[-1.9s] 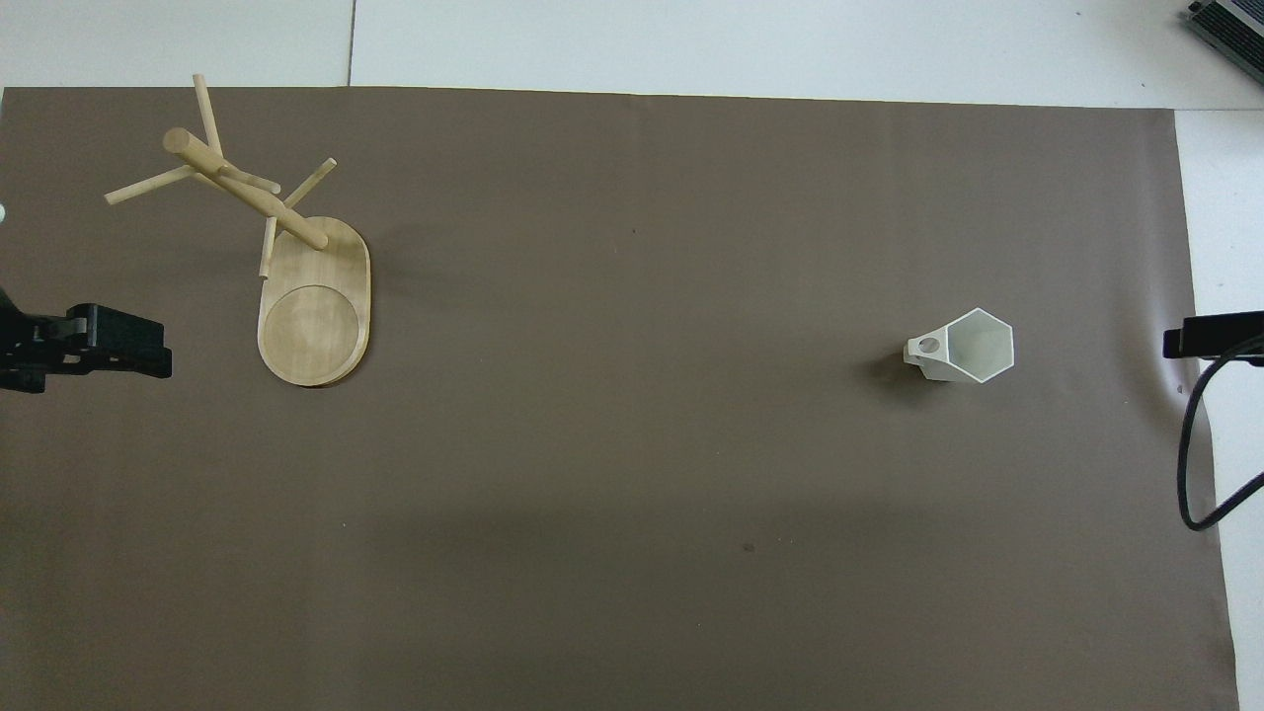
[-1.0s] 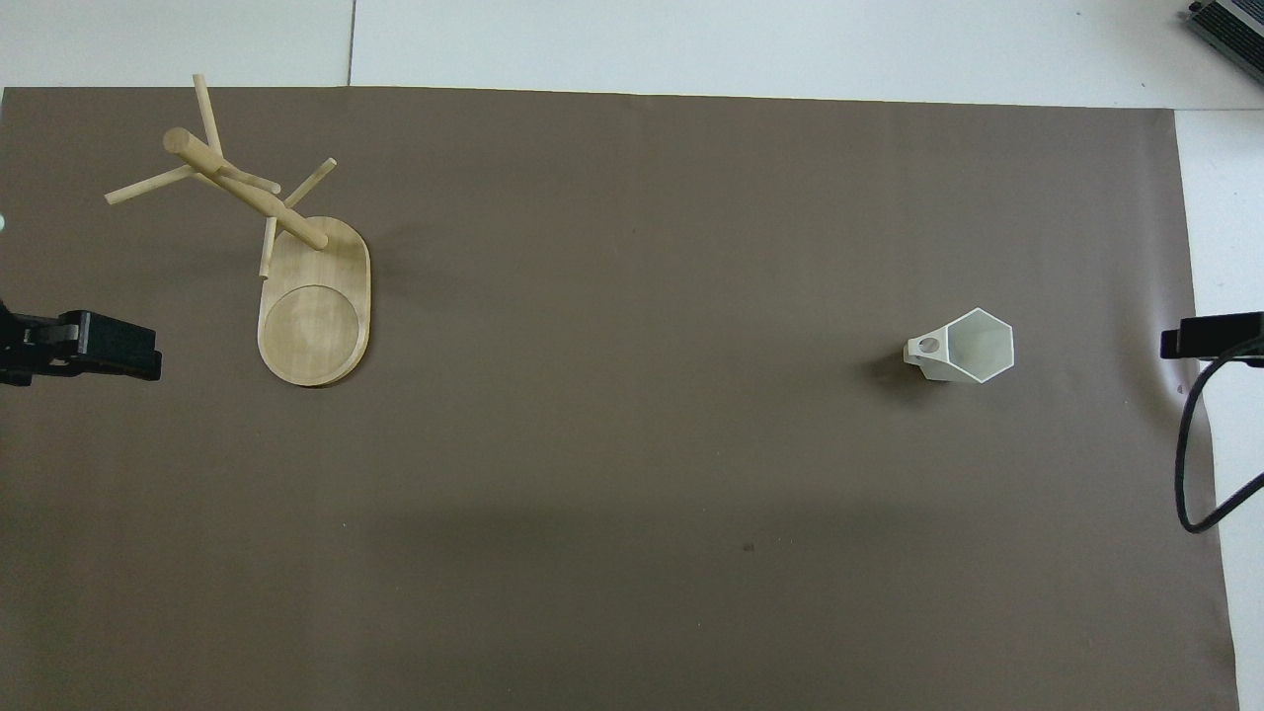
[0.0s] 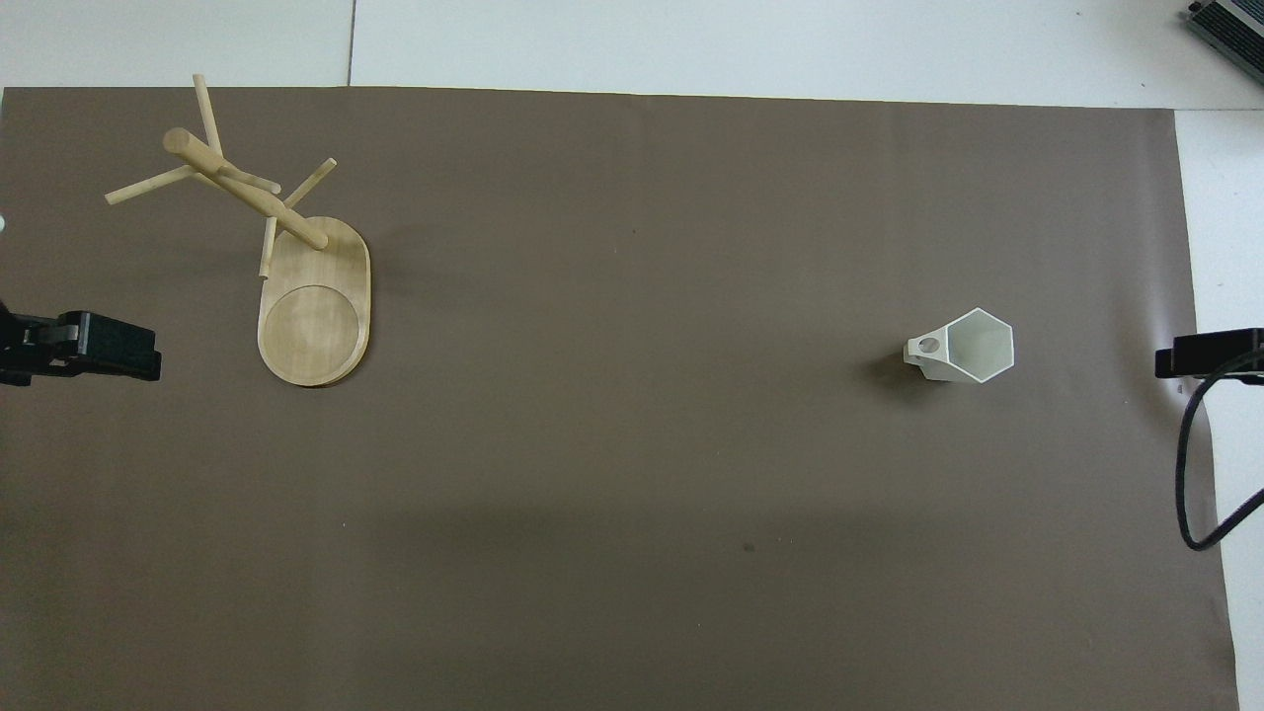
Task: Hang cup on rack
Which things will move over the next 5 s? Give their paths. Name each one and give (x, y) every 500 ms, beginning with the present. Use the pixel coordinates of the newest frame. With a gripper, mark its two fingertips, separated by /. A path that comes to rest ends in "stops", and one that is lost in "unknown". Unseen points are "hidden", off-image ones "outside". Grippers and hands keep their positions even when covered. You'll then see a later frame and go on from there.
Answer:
robot's right gripper: outside/(1166, 364) outside/(1168, 366) outside/(1168, 366) outside/(1168, 366) outside/(1162, 366) (1223, 351)/(1123, 345) (1180, 340)/(1089, 332) (1124, 339)/(1042, 331) (1066, 341)/(992, 332) (1056, 343)/(986, 332) (1033, 340)/(964, 334)

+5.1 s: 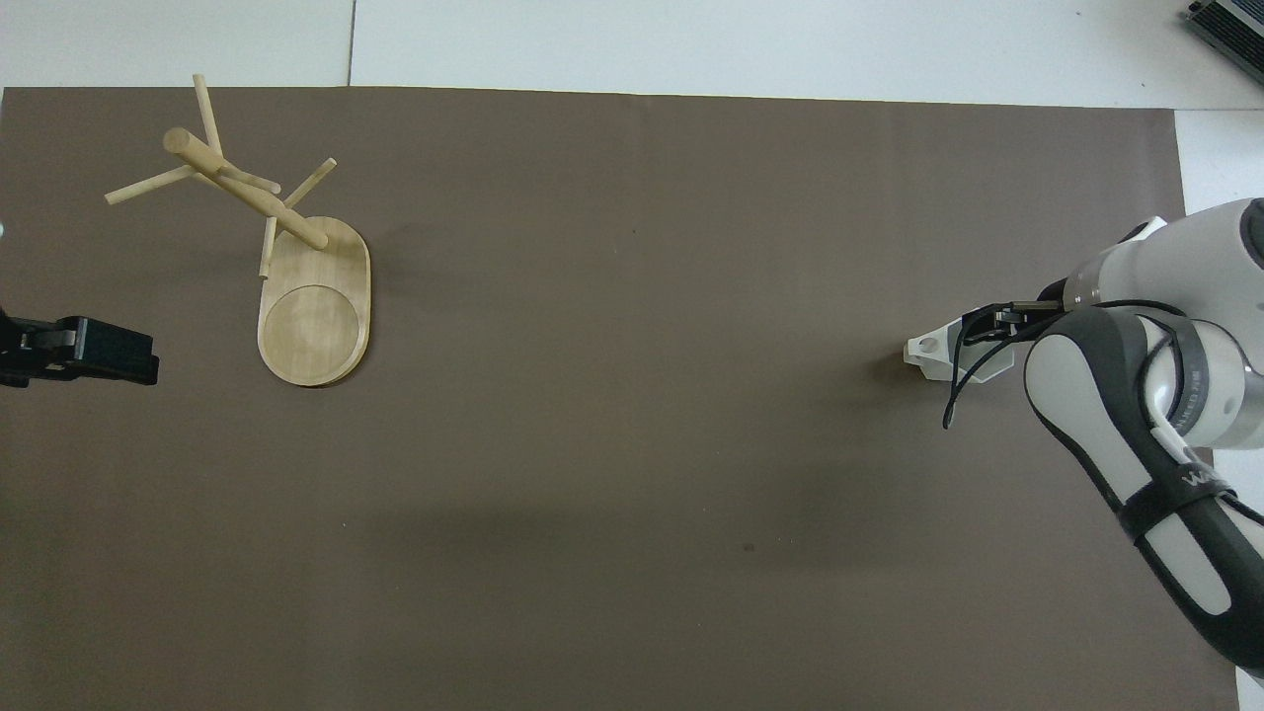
white hexagonal cup: (964, 346) (964, 346) (964, 346) (965, 340) (961, 322) (874, 266) (696, 287) (507, 332) (393, 350) (373, 356) (359, 387)
robot's left gripper: (142, 370)/(18, 374) (143, 370)/(18, 374) (145, 370)/(20, 374) (147, 371)/(23, 374) (148, 371)/(23, 373) (159, 373)/(38, 370) (217, 382)/(122, 358) (238, 400)/(177, 324) (285, 442)/(261, 344) (269, 459)/(256, 356) (249, 439)/(234, 339)
robot's right gripper: (1033, 340)/(964, 336) (1021, 340)/(973, 338) (1005, 339)/(987, 338) (999, 337)/(995, 337) (1007, 319)/(1003, 319) (910, 255)/(907, 255) (729, 283)/(726, 283) (557, 330)/(553, 330) (441, 345)/(437, 345) (438, 346)/(434, 346) (423, 376)/(419, 375)

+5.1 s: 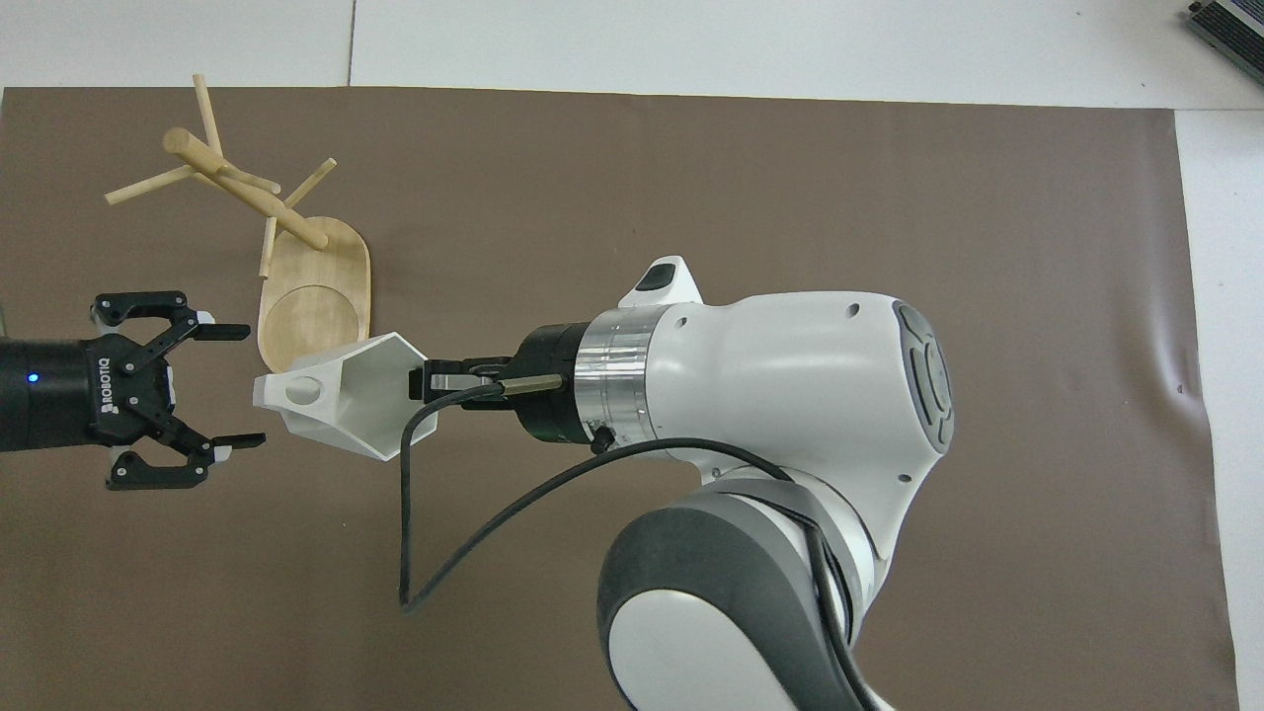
robot's left gripper: (258, 433)/(242, 333) (302, 422)/(286, 320) (328, 435)/(318, 332) (337, 444)/(330, 340) (337, 459)/(330, 354) (301, 453)/(290, 348) (288, 474)/(279, 371) (306, 506)/(298, 403) (338, 479)/(319, 378) (352, 471)/(333, 369) (358, 467)/(338, 365)

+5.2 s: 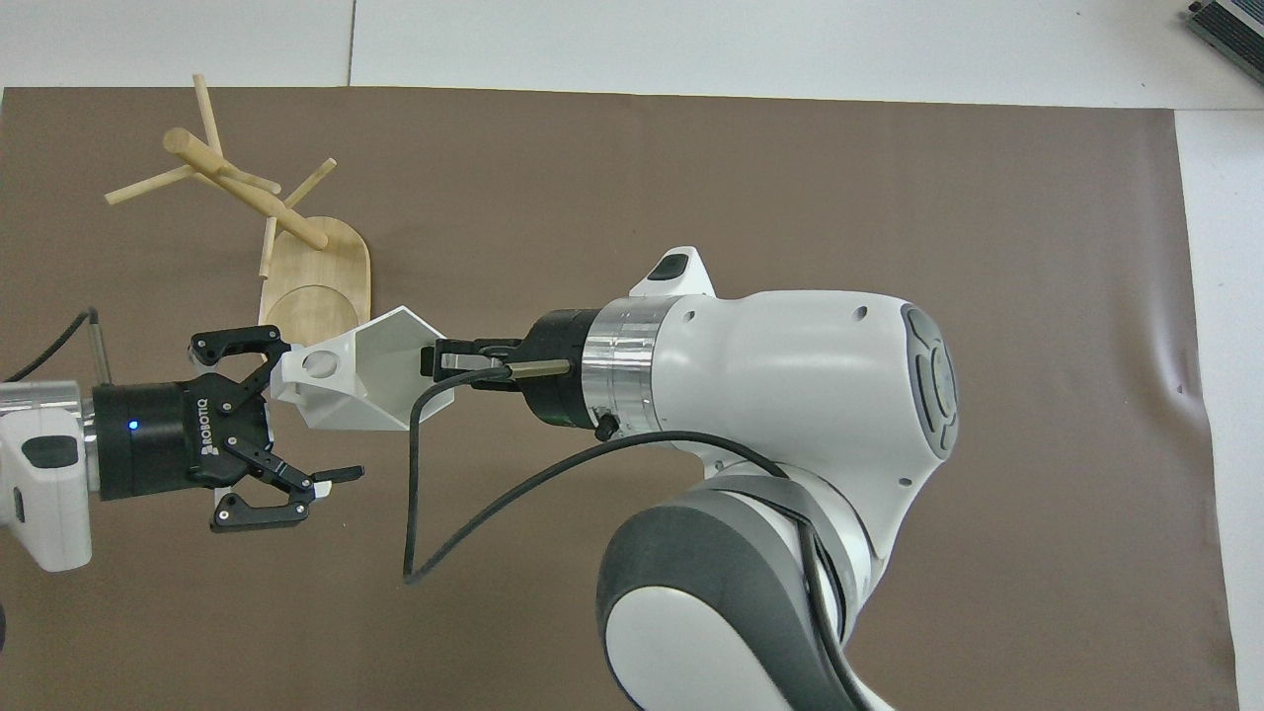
white hexagonal cup: (369, 373) (369, 370) (369, 383) (369, 383) (369, 383) (371, 382) (373, 380) (368, 376) (362, 372) (361, 371) (331, 351)
robot's left gripper: (358, 464)/(338, 362) (359, 458)/(338, 356) (346, 444)/(324, 336) (347, 441)/(324, 334) (352, 442)/(330, 336) (362, 432)/(347, 353) (362, 433)/(347, 354) (359, 430)/(342, 352) (352, 427)/(334, 349) (352, 427)/(334, 349) (323, 408)/(298, 338)
robot's right gripper: (430, 361)/(426, 361) (431, 357)/(426, 357) (429, 369)/(425, 369) (430, 371)/(426, 371) (430, 371)/(426, 371) (433, 368)/(429, 368) (434, 368)/(429, 368) (445, 371)/(415, 369) (486, 371)/(394, 366) (546, 332)/(460, 325) (747, 287)/(660, 280)

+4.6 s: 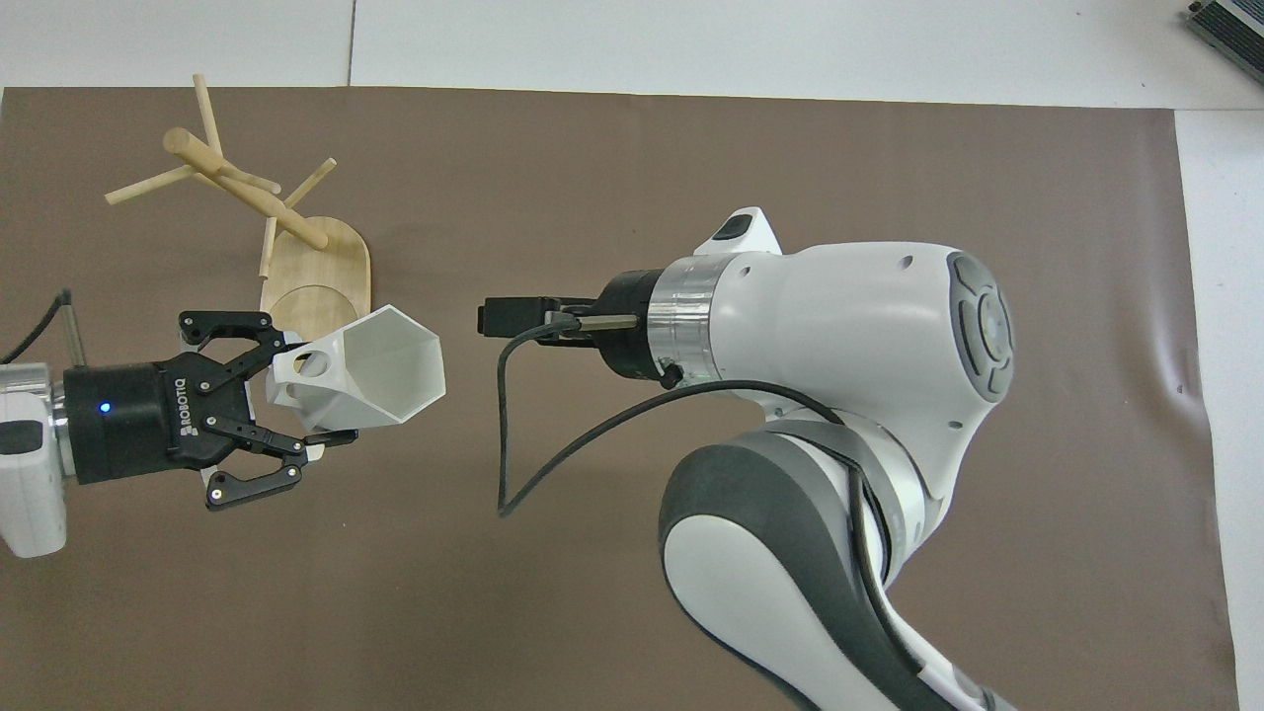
white hexagonal cup: (361, 371) (328, 349) (308, 340) (322, 313) (347, 280) (376, 240) (362, 221) (332, 216) (310, 215) (292, 221) (279, 227)
robot's left gripper: (351, 427)/(334, 349) (316, 405)/(289, 337) (307, 398)/(265, 353) (353, 382)/(298, 356) (378, 324)/(321, 311) (401, 281)/(344, 269) (385, 267)/(328, 257) (359, 265)/(302, 255) (334, 261)/(278, 252) (312, 263)/(255, 253) (303, 267)/(247, 257)
robot's right gripper: (565, 326)/(479, 319) (769, 286)/(682, 280) (915, 315)/(823, 310) (1029, 314)/(934, 306) (1126, 313)/(1030, 292) (1230, 304)/(1134, 271) (1232, 299)/(1135, 269) outside/(1168, 274) outside/(1195, 290) stops

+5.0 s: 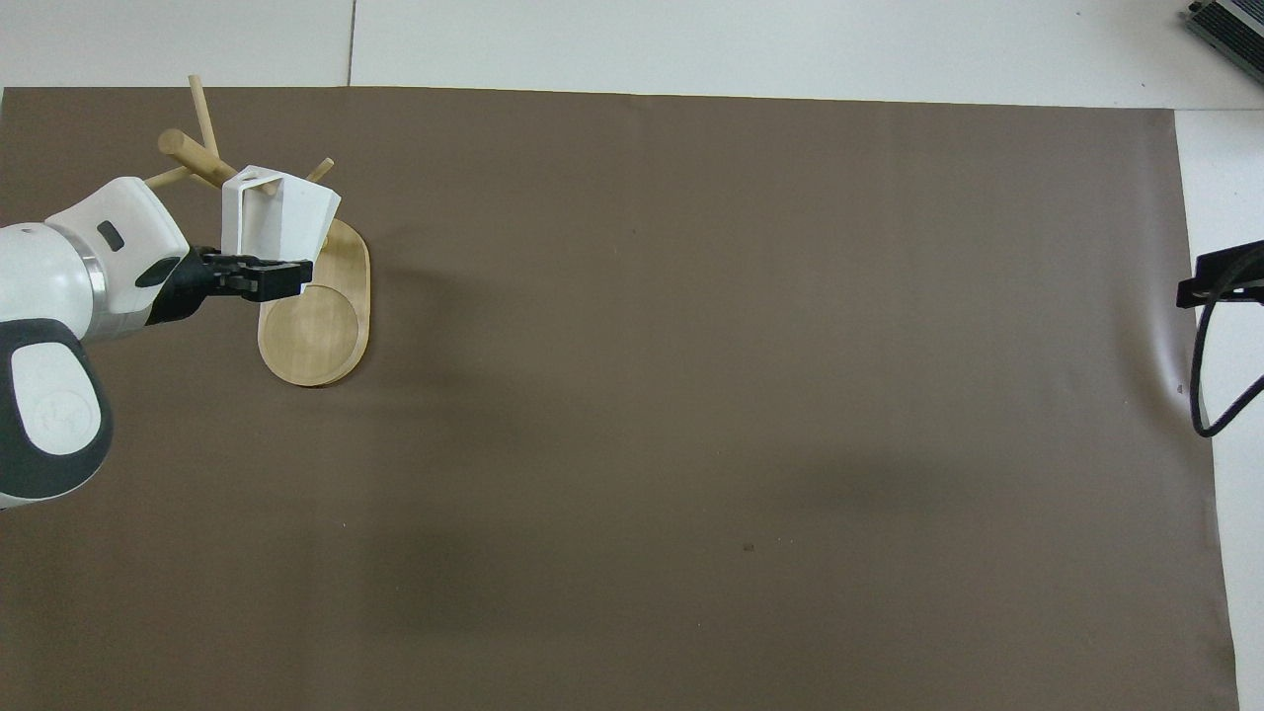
white hexagonal cup: (278, 227) (273, 227) (265, 217) (266, 215) (265, 212) (276, 206) stops
robot's left gripper: (302, 267)/(245, 257) (295, 267)/(238, 256) (285, 260)/(230, 249) (286, 258)/(232, 247) (285, 257)/(231, 246) (280, 251)/(222, 239) (280, 250)/(212, 236) (277, 255)/(204, 239) (213, 316)/(125, 290) (127, 407)/(14, 382) (131, 421)/(13, 395)

